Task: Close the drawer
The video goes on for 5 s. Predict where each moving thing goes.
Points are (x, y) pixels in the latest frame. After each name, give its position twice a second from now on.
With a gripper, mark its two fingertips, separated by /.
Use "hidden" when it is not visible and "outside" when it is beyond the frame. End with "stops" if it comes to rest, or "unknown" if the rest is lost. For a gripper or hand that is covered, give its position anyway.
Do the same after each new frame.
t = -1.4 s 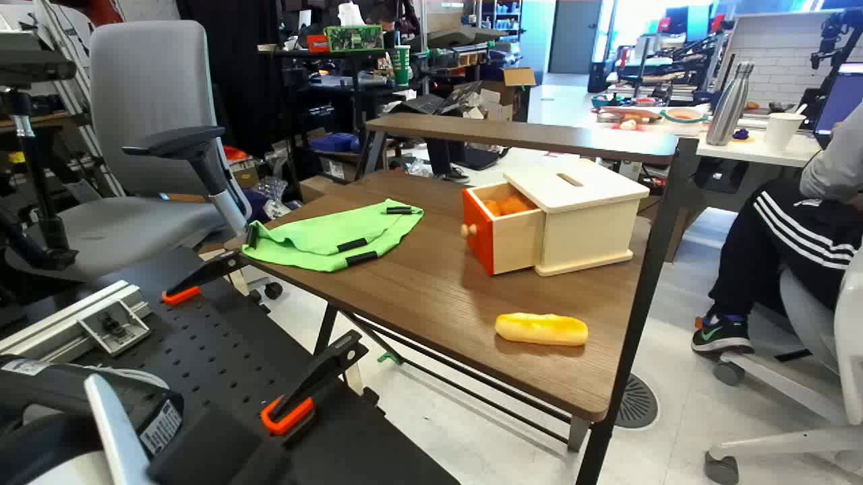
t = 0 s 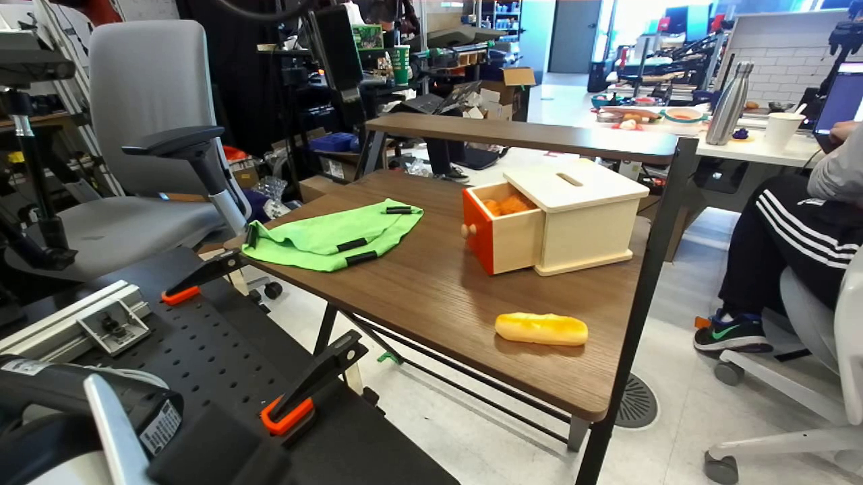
wooden drawer with red front: (519, 226) (519, 226) (519, 226) (519, 226) (519, 226) (519, 226) (520, 226) (525, 225) (534, 223) (543, 222) (556, 221)
gripper: (357, 122)/(343, 102) (405, 172)/(392, 145) (431, 211)/(419, 183) (442, 237)/(430, 209) (457, 241)/(445, 214) (465, 242)/(454, 219) (469, 241)/(465, 231) (476, 237)/(472, 229) (485, 232)/(481, 224) (494, 230)/(490, 222) (509, 229)/(505, 221)

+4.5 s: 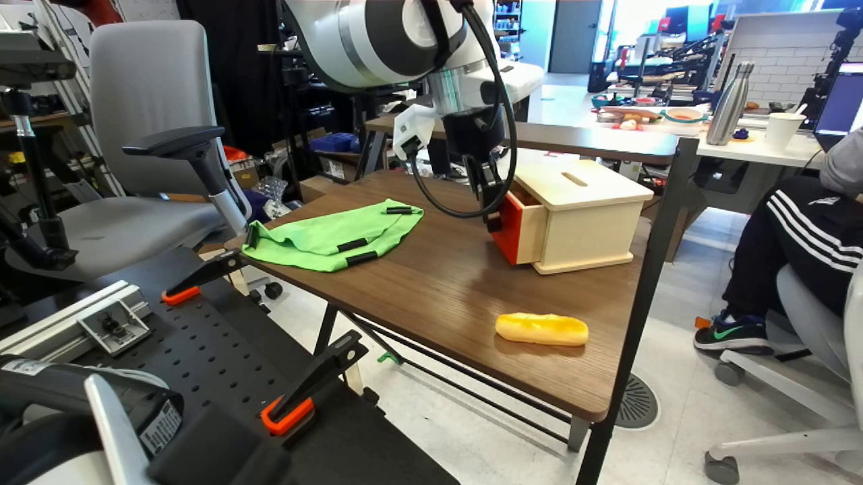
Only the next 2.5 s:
wooden drawer with red front: (543, 222) (556, 221) (568, 220) stops
gripper: (495, 230)/(491, 222) (510, 229)/(506, 221) (523, 233)/(517, 219) (526, 244)/(513, 216) (510, 232)/(496, 206) (456, 219)/(438, 194)

